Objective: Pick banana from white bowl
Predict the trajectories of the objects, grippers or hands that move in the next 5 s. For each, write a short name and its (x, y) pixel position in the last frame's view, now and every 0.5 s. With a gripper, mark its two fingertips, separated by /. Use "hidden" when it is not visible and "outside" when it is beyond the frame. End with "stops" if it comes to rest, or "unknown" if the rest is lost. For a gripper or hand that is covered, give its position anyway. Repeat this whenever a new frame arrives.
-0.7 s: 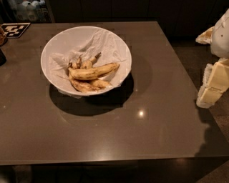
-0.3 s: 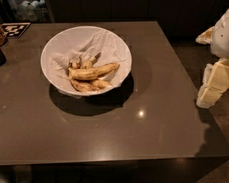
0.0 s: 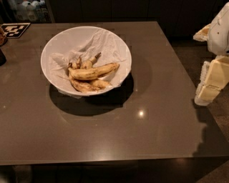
robot gripper: (200, 103)/(195, 38) (195, 99)/(188, 34) (183, 91)/(174, 29) (164, 80)/(152, 20) (154, 74)/(140, 14) (141, 69)/(126, 13) (130, 70)/(116, 19) (122, 72)/(108, 27) (116, 70)/(104, 33) (111, 70)/(101, 40) (108, 74)/(99, 50)

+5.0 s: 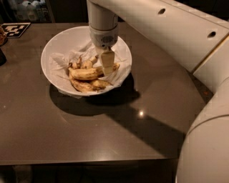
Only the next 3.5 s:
spotted yellow banana: (94, 73) (94, 73) (93, 72) (92, 70) (93, 68) (97, 65) (101, 66) (104, 70)
robot gripper: (108, 74)/(99, 50) (107, 78)/(98, 55) (106, 77)/(100, 60) (106, 74)/(102, 62) (105, 73)/(102, 60) (111, 69)/(107, 56) (115, 72)/(111, 56) (119, 78)/(116, 60)

